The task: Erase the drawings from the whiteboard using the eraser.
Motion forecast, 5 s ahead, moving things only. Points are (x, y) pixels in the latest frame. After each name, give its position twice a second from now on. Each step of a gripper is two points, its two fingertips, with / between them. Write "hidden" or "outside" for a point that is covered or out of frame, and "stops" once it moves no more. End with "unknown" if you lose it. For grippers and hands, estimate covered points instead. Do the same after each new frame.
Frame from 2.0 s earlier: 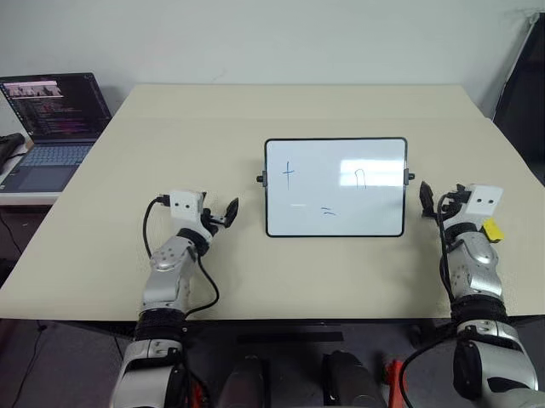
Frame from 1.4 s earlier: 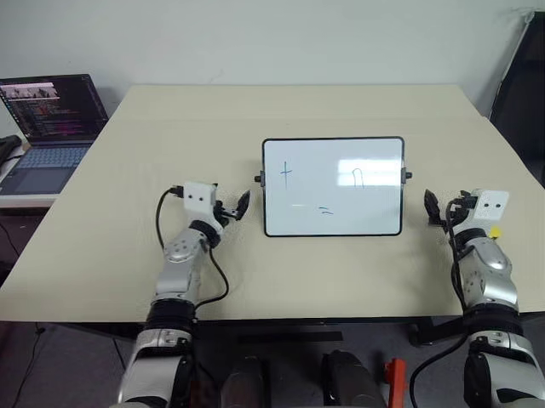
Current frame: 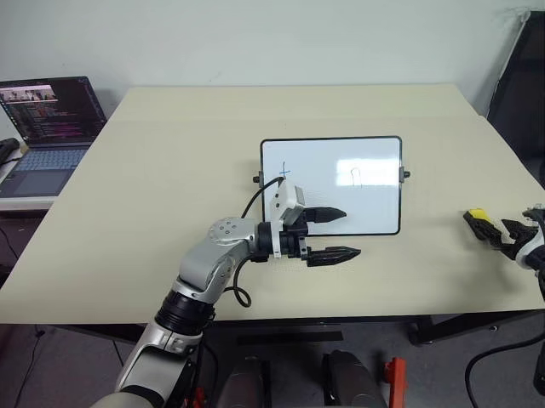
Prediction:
yellow whiteboard eraser: (487, 227) (483, 222) (484, 201) (451, 123) (290, 133) (289, 155) (293, 155) (283, 172) (277, 195) (279, 195) (288, 191)
left gripper: (347, 214)/(361, 252) (348, 215)/(364, 252) (337, 212)/(353, 248) (286, 198)/(303, 229) (242, 207)/(263, 234) (233, 199)/(257, 227) (207, 199)/(232, 230) (185, 204)/(211, 235) (186, 200)/(213, 230) (189, 195)/(216, 226) (191, 192)/(217, 224)
right gripper: (464, 215)/(502, 220) (464, 215)/(493, 221) (464, 195)/(487, 200) (428, 123)/(452, 118) (270, 139)/(293, 125) (274, 159)/(290, 147) (277, 159)/(294, 147) (271, 177)/(284, 164) (268, 201)/(276, 186) (270, 201)/(278, 187) (277, 197)/(287, 183)

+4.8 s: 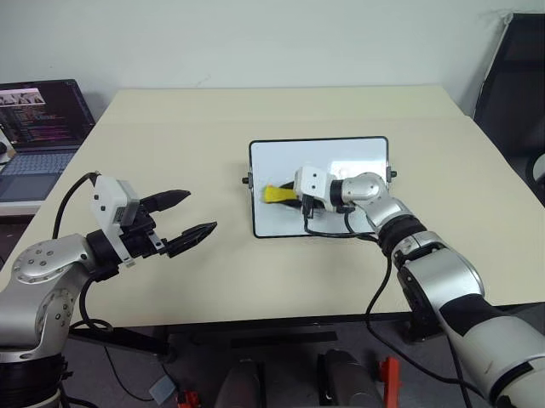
yellow whiteboard eraser: (280, 195) (313, 173) (377, 162) (440, 187) (437, 178) (417, 175) (372, 198) (327, 221) (316, 234) stops
left gripper: (191, 192)/(217, 224) (191, 193)/(218, 224) (193, 193)/(220, 224) (201, 192)/(224, 224) (206, 188)/(228, 221) (207, 187)/(229, 220) (209, 189)/(231, 221) (212, 190)/(233, 222) (213, 189)/(234, 221) (214, 186)/(235, 219) (215, 183)/(237, 216)
right gripper: (271, 201)/(278, 187) (296, 179)/(311, 164) (354, 168)/(379, 156) (415, 191)/(442, 180) (412, 182)/(439, 171) (392, 179)/(418, 167) (355, 203)/(373, 190) (317, 227)/(328, 214) (308, 238)/(317, 226) stops

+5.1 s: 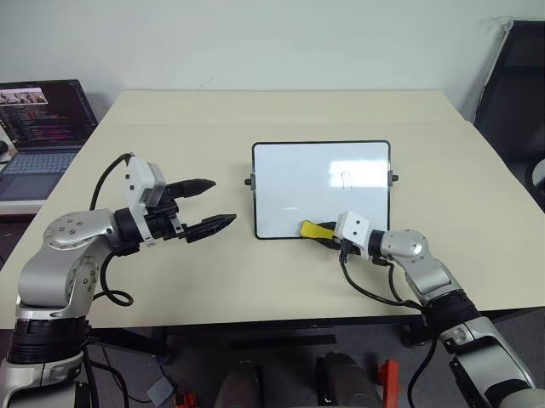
yellow whiteboard eraser: (317, 231) (350, 218) (391, 201) (433, 184) (402, 185) (365, 189) (353, 197) (375, 179) (368, 192) (459, 188) (479, 218)
left gripper: (215, 183)/(237, 216) (211, 180)/(232, 213) (206, 177)/(227, 210) (200, 174)/(221, 207) (202, 175)/(223, 208) (202, 175)/(224, 208) (204, 175)/(227, 208) (205, 175)/(227, 208) (213, 170)/(234, 203) (296, 185)/(309, 224) (347, 199)/(358, 239)
right gripper: (308, 236)/(318, 224) (336, 222)/(350, 210) (372, 205)/(392, 193) (408, 189)/(434, 176) (381, 189)/(404, 179) (350, 190)/(369, 183) (340, 198)/(358, 191) (362, 180)/(381, 174) (353, 190)/(373, 187) (439, 183)/(462, 184) (462, 214)/(485, 212)

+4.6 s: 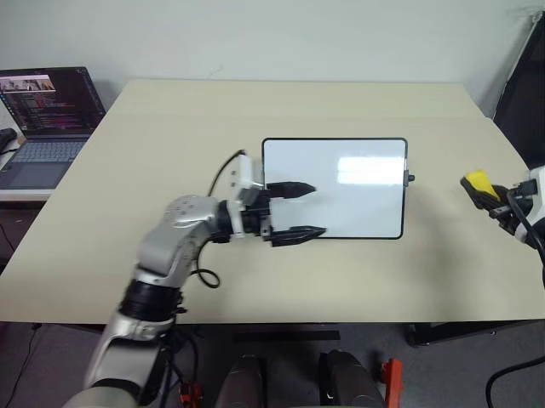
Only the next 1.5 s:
yellow whiteboard eraser: (482, 186) (479, 217) (478, 216) hidden
left gripper: (316, 189)/(327, 229) (345, 198)/(357, 238) (285, 181)/(307, 210) (204, 156)/(237, 170)
right gripper: (462, 180)/(485, 183) (461, 214)/(484, 212) (443, 202)/(472, 198) (422, 181)/(456, 181)

